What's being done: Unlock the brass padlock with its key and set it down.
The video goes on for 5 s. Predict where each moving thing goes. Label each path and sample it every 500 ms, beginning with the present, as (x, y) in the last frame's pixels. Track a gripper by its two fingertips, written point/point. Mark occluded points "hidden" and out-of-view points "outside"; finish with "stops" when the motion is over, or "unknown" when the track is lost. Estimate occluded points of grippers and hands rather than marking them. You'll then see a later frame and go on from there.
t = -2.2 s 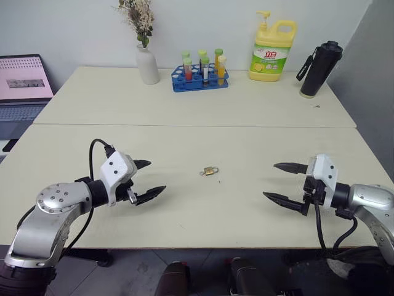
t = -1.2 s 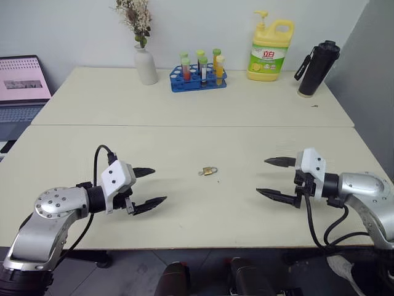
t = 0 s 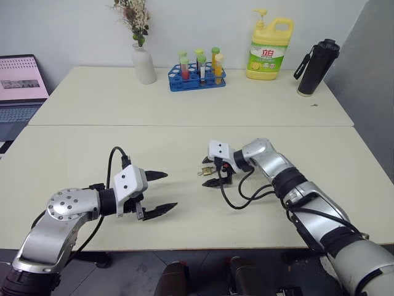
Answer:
brass padlock: (209, 171) (211, 170) (222, 172) (239, 163) (244, 145) (240, 149) (238, 148) (239, 148) (239, 147) stops
small silver key: (200, 174) (202, 173) (213, 172) (230, 161) (234, 143) (230, 147) (228, 147) (229, 147) (229, 146) stops
left gripper: (168, 175)/(178, 203) (169, 175)/(179, 203) (173, 172)/(183, 201) (189, 161)/(199, 189) (211, 142)/(221, 168) (222, 134)/(231, 158) (226, 139)/(231, 154) (231, 146)/(232, 148) (232, 145)/(232, 147) (232, 136)/(233, 147) (233, 134)/(236, 150)
right gripper: (202, 163)/(202, 185) (203, 166)/(203, 178) (215, 167)/(214, 177) (233, 156)/(231, 166) (238, 137)/(236, 147) (233, 141)/(231, 150) (232, 141)/(230, 150) (232, 140)/(230, 150) (232, 140)/(230, 150) (233, 138)/(231, 149) (232, 137)/(231, 149)

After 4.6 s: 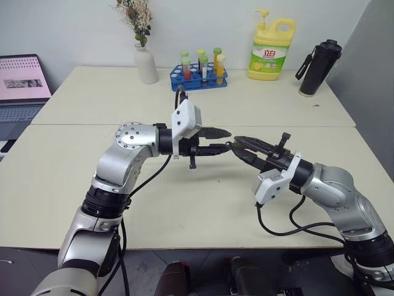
brass padlock: (241, 146) (239, 144) (239, 144) (240, 144) (238, 149) (236, 158) (236, 164) (236, 170) (235, 171) (228, 178) (223, 185)
left gripper: (232, 134)/(233, 147) (233, 134)/(237, 150) (235, 136)/(239, 149) (236, 140)/(238, 146) (234, 145)/(236, 151) (231, 154)/(233, 161) (232, 160)/(234, 167) (232, 165)/(234, 173) (231, 165)/(233, 173) (224, 173)/(226, 179) (220, 181)/(222, 185)
right gripper: (234, 138)/(231, 149) (232, 136)/(230, 149) (230, 136)/(230, 149) (237, 132)/(233, 151) (248, 143)/(239, 167) (246, 168)/(242, 180) (243, 162)/(242, 165) (242, 166)/(242, 169) (245, 176)/(244, 178) (247, 177)/(244, 194) (247, 175)/(240, 207)

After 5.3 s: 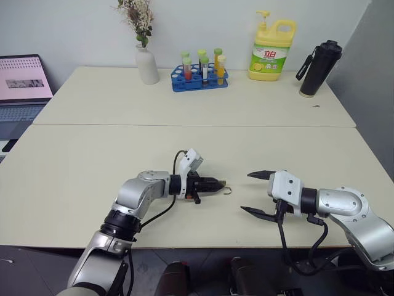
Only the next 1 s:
left gripper: (221, 182)/(223, 186) (205, 170)/(211, 182) (187, 160)/(194, 180)
right gripper: (247, 175)/(240, 207) (252, 175)/(245, 205) (257, 173)/(251, 203)

